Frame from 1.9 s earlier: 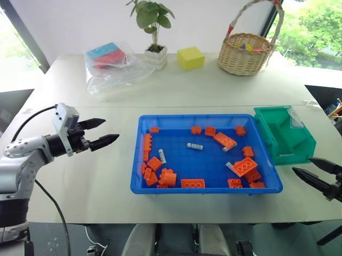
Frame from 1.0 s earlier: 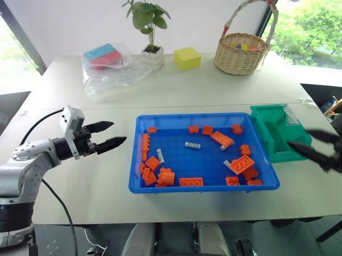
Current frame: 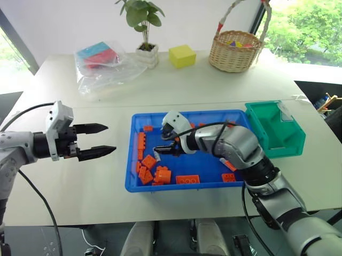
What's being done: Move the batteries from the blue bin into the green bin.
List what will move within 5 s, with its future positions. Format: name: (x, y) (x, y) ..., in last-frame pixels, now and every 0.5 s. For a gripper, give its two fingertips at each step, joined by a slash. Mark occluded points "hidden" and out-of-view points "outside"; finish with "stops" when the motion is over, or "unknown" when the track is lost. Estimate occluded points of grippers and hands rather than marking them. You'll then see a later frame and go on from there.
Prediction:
grey battery: (157, 155) (157, 155) (161, 154) (161, 151) (222, 121) (277, 110) hidden hidden hidden (275, 143) (275, 143)
grey battery: hidden hidden hidden hidden (191, 143) (190, 143) (190, 143) (189, 143) (190, 140) (245, 129) hidden
left gripper: (108, 127)/(116, 148) (110, 119)/(119, 139) (112, 117)/(121, 136) (113, 114)/(122, 133) (125, 122)/(130, 145) (135, 128)/(138, 152) (142, 127)/(144, 152) (146, 127)/(148, 153) (146, 127)/(148, 153) (148, 123)/(150, 148) (150, 120)/(152, 145)
right gripper: (162, 136)/(153, 149) (156, 141)/(151, 153) (159, 147)/(154, 159) (161, 149)/(160, 156) (223, 122)/(222, 125) (261, 117)/(258, 122) (221, 127)/(215, 137) (195, 136)/(188, 148) (194, 139)/(191, 145) (247, 131)/(244, 134) (286, 127)/(268, 132)

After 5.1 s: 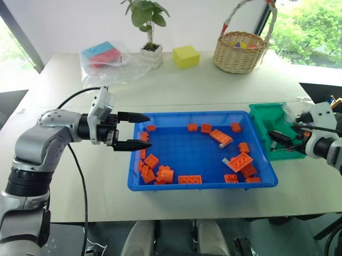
grey battery: (229, 164) (228, 164) (227, 163) (228, 164) (229, 164) (229, 165) (230, 165) (228, 160) (226, 153) hidden hidden
long orange toy brick: (240, 162) (239, 162) (238, 161) (229, 157) (207, 148) (184, 148) stops
left gripper: (151, 119)/(153, 144) (153, 119)/(155, 145) (151, 122)/(154, 148) (151, 121)/(155, 147) (152, 118)/(156, 144) (151, 118)/(156, 143) (154, 117)/(158, 142) (157, 116)/(159, 142) (158, 117)/(160, 144) stops
right gripper: (290, 126)/(268, 132) (240, 114)/(236, 138) (237, 149)/(247, 175) (225, 148)/(233, 167) (205, 141)/(205, 155) (202, 139)/(202, 158) (225, 152)/(216, 167) (226, 156)/(222, 164) (230, 141)/(226, 147) (244, 120)/(234, 129) (239, 108)/(222, 123)

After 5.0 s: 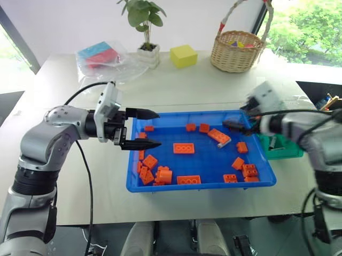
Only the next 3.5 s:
grey battery: (224, 143) (223, 143) (223, 142) hidden (222, 142) (223, 142) (223, 144) (253, 111)
long orange toy brick: (219, 137) (215, 135) (212, 133) (196, 141) (191, 143) (192, 142) (193, 142) (196, 143)
left gripper: (160, 116)/(162, 143) (160, 116)/(162, 143) (160, 116)/(162, 143) (160, 114)/(162, 141) (159, 113)/(162, 140) (159, 112)/(162, 139) (160, 109)/(163, 137) (160, 109)/(163, 137)
right gripper: (239, 108)/(222, 123) (227, 117)/(214, 129) (216, 126)/(207, 134) (200, 136)/(190, 150) (222, 130)/(219, 152) (222, 126)/(225, 150) (219, 142)/(221, 148) (253, 110)/(250, 115)

